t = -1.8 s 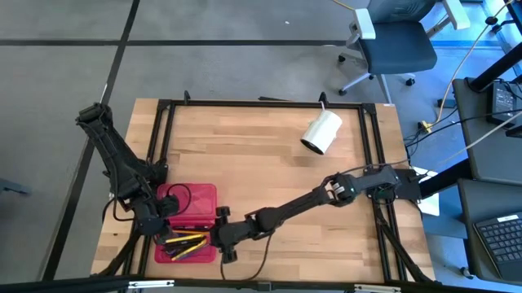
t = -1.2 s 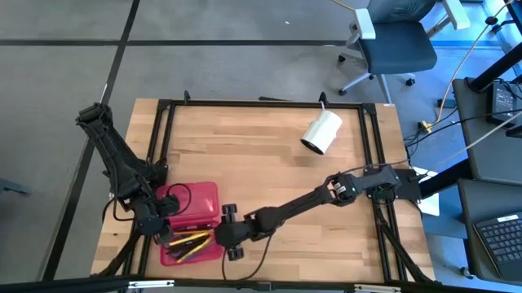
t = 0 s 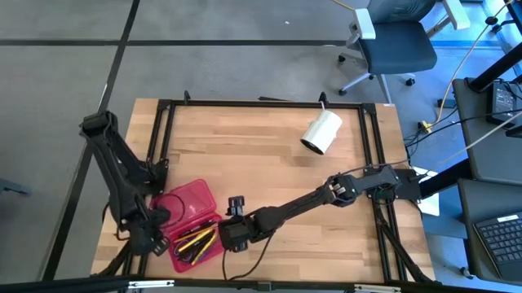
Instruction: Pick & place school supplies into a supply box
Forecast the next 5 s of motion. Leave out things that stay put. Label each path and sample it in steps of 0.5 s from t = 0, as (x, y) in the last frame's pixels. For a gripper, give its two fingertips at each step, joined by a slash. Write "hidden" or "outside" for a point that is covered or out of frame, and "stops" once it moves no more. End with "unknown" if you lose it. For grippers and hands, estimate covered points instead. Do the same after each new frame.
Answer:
pink plastic supply box: (192, 226) (194, 224) (209, 218) (229, 213) (238, 215) (246, 217) (250, 218) stops
purple-handled scissors: (190, 247) (192, 246) (205, 239) (222, 234) (230, 236) (237, 237) (240, 238) stops
robot's left gripper: (152, 240)/(154, 243) (160, 247)/(162, 250) (180, 235)/(182, 238) (206, 225)/(207, 228) (215, 221)/(216, 224) (219, 224)/(220, 227) (220, 224)/(221, 227) (220, 225)/(221, 228) (222, 227)/(223, 230) (213, 220)/(214, 223) (215, 220)/(215, 224)
robot's right gripper: (228, 227)/(227, 215) (234, 218)/(234, 207) (246, 225)/(244, 214) (270, 227)/(269, 216) (278, 229)/(276, 218) (281, 230)/(280, 219) (285, 232)/(285, 224) (305, 212)/(305, 212) (317, 199)/(317, 197) stops

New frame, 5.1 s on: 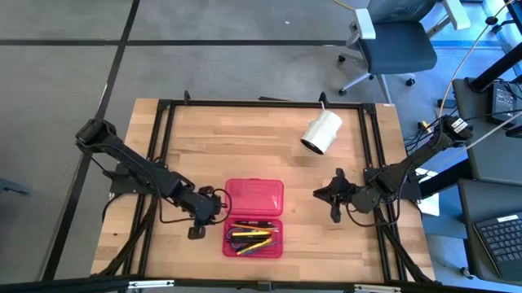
robot's left gripper: (215, 220)/(214, 224) (217, 218)/(216, 222) (218, 214)/(216, 225) (199, 195)/(199, 204) (207, 195)/(205, 203) (207, 200)/(204, 207) (204, 205)/(203, 207) (199, 215)/(199, 215) (192, 220)/(192, 220) (206, 232)/(206, 232) (230, 232)/(230, 232)

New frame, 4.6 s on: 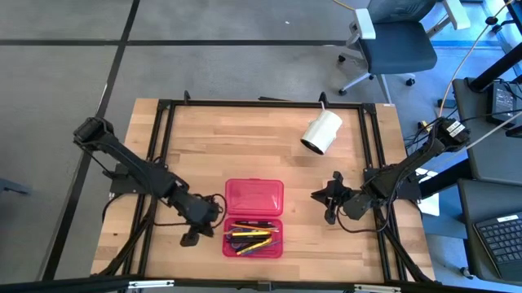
robot's left gripper: (212, 235)/(212, 235) (236, 231)/(236, 231) (252, 233)/(252, 233) (251, 231)/(250, 233) (251, 228)/(250, 231) (240, 252)/(238, 255) (235, 260)/(235, 263) (228, 270)/(227, 274) (226, 274)/(225, 277) (228, 263)/(227, 266) (230, 259)/(229, 262)
robot's right gripper: (311, 197)/(311, 195) (311, 197)/(311, 195) (311, 197)/(311, 195) (311, 197)/(311, 195) (309, 198)/(310, 196) (305, 200)/(306, 195) (302, 205)/(305, 196) (300, 207)/(303, 198) (299, 208)/(302, 198) (296, 203)/(299, 194) (296, 197)/(299, 188)

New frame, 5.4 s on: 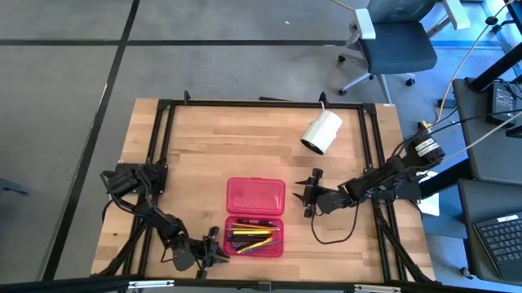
pink plastic supply box: (254, 217) (254, 218) (254, 218) (254, 225) (255, 234) (256, 242) (256, 247) (255, 248) (254, 248) (256, 246) (259, 244)
purple-handled scissors: (245, 236) (245, 236) (245, 236) (245, 238) (245, 240) (245, 243) (245, 247) hidden hidden hidden hidden
robot's right gripper: (293, 194)/(295, 184) (283, 192)/(285, 183) (277, 195)/(277, 185) (274, 202)/(273, 193) (274, 216)/(272, 210) (274, 237)/(270, 229) (274, 254)/(269, 244) (264, 263)/(259, 251) (265, 268)/(261, 257) (266, 259)/(263, 248) (273, 256)/(268, 246)

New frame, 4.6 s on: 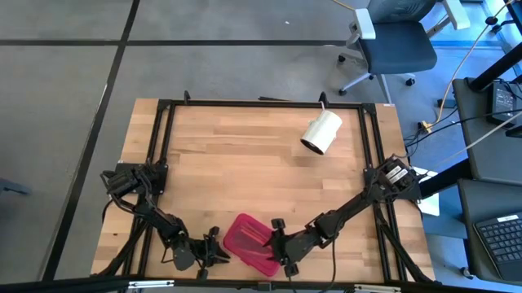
robot's left gripper: (230, 260)/(229, 263) (229, 261)/(229, 264) (226, 270)/(225, 273) (222, 241)/(221, 244) (228, 230)/(228, 232) (232, 236)/(232, 239) (232, 241)/(232, 243) (232, 241)/(232, 243) (229, 243)/(229, 246) (220, 250)/(219, 252) (223, 230)/(221, 233)
robot's right gripper: (267, 258)/(265, 247) (275, 257)/(270, 247) (277, 253)/(270, 243) (286, 269)/(283, 257) (294, 270)/(294, 258) (294, 256)/(295, 245) (288, 243)/(289, 233) (288, 240)/(289, 229) (292, 239)/(292, 228) (302, 242)/(303, 231) (306, 241)/(303, 229)

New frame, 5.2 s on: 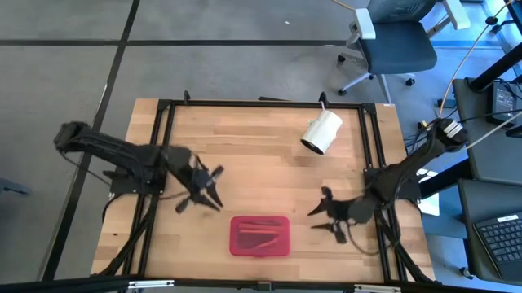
robot's left gripper: (223, 211)/(221, 213) (209, 174)/(207, 177) (212, 170)/(212, 172) (212, 172)/(211, 174) (212, 171)/(211, 174) (212, 173)/(212, 175) (210, 167)/(209, 169) (209, 162)/(209, 165) stops
robot's right gripper: (309, 229)/(307, 218) (326, 203)/(323, 193) (331, 183)/(330, 172) (331, 179)/(330, 168) (328, 170)/(329, 159) stops

